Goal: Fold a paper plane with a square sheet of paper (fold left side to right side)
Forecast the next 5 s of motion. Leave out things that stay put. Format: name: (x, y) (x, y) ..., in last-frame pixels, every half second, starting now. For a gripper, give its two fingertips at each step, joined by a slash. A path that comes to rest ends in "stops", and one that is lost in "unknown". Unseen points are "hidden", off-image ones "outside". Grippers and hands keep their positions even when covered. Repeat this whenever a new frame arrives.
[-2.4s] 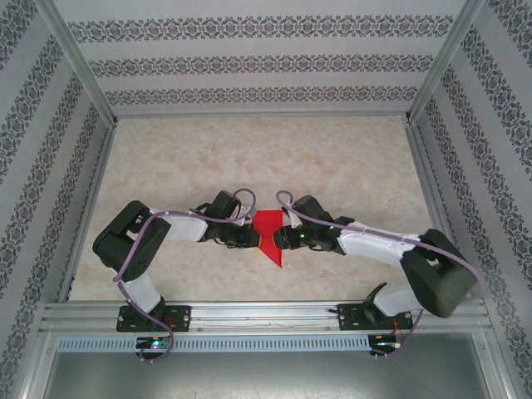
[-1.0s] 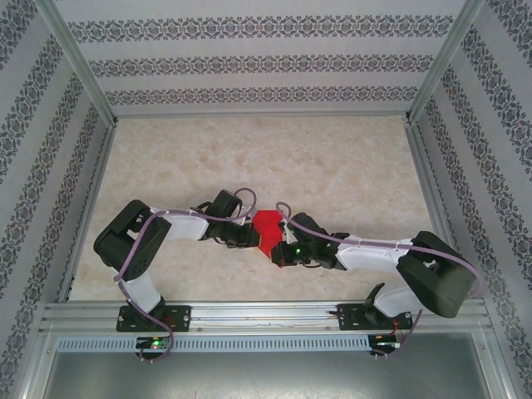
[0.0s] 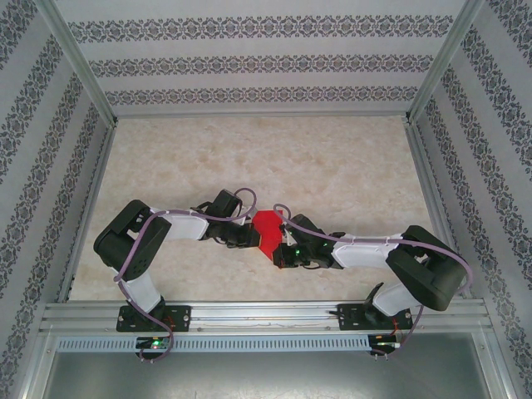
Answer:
robot's left gripper: (259, 245)/(260, 245) (257, 243)/(258, 243) (262, 243)/(263, 243) (265, 247)/(266, 247) (264, 251)/(265, 250) (263, 250)/(264, 250) (249, 235)/(250, 234) (241, 221)/(242, 221) (262, 243)/(262, 243) stops

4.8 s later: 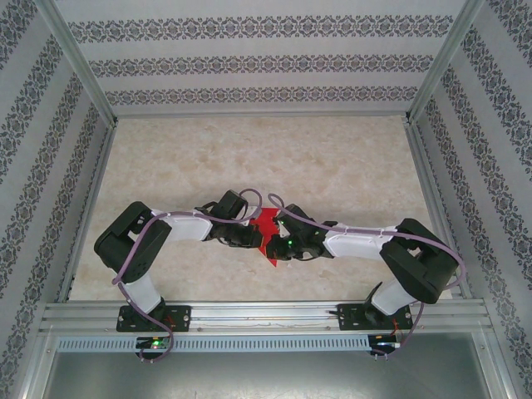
robot's left gripper: (261, 244)/(261, 244) (261, 244)/(261, 244) (261, 244)/(261, 244) (262, 244)/(262, 244) (262, 244)/(262, 244) (262, 243)/(264, 242) (249, 216)/(256, 216) (240, 215)/(247, 214) (235, 213)/(244, 211) (245, 216)/(253, 212) (254, 210)/(254, 210)
robot's right gripper: (268, 255)/(268, 255) (265, 258)/(265, 258) (267, 260)/(267, 260) (272, 264)/(272, 264) (282, 268)/(282, 268) (290, 249)/(299, 250) (278, 241)/(291, 239) (269, 237)/(279, 235) (276, 232)/(276, 232) (279, 232)/(279, 232) (278, 233)/(283, 232)

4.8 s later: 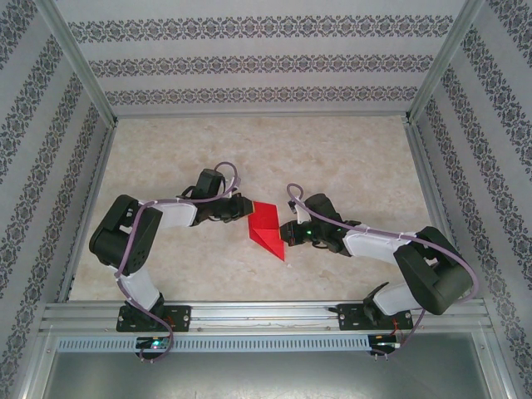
robot's left gripper: (253, 211)/(255, 210) (254, 211)/(255, 211) (254, 209)/(255, 209) (255, 210)/(255, 210) (255, 210)/(256, 210) (253, 210)/(256, 209) (222, 196)/(229, 193) (225, 210)/(232, 207) (247, 229)/(255, 227) (257, 237)/(266, 236) (260, 232)/(269, 231)
robot's right gripper: (279, 233)/(280, 233) (281, 233)/(290, 231) (260, 250)/(273, 244) (265, 250)/(278, 244) (269, 249)/(277, 246) (272, 248)/(273, 248) (274, 249)/(274, 249) (274, 253)/(274, 253) stops

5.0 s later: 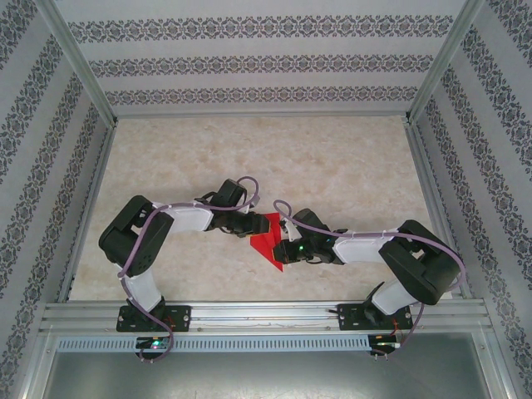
robot's right gripper: (273, 256)/(274, 255) (271, 253)/(276, 252) (275, 237)/(282, 238) (268, 238)/(273, 239) (270, 238)/(272, 238) (274, 238)/(275, 238) stops

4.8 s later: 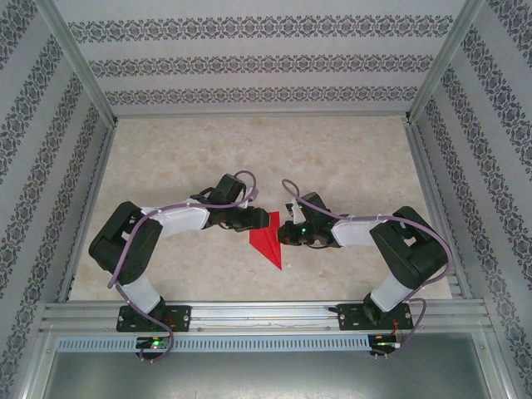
robot's left gripper: (258, 226)/(268, 225) (269, 229)/(269, 229) (270, 231)/(270, 231) stops
robot's right gripper: (278, 239)/(278, 239) (278, 239)/(278, 239) (277, 239)/(278, 239) (278, 239)/(278, 239) (277, 237)/(279, 237) (279, 234)/(281, 234) (269, 254)/(269, 254) (273, 260)/(273, 260) (274, 263)/(274, 263) stops

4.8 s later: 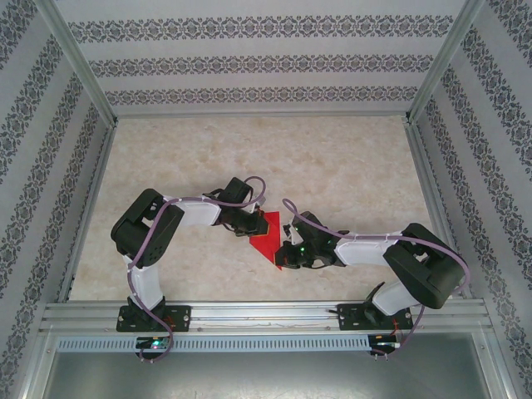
robot's right gripper: (275, 263)/(275, 263) (277, 267)/(277, 267) (283, 266)/(284, 266) (272, 249)/(272, 249) (270, 249)/(270, 249) (272, 251)/(273, 251) stops

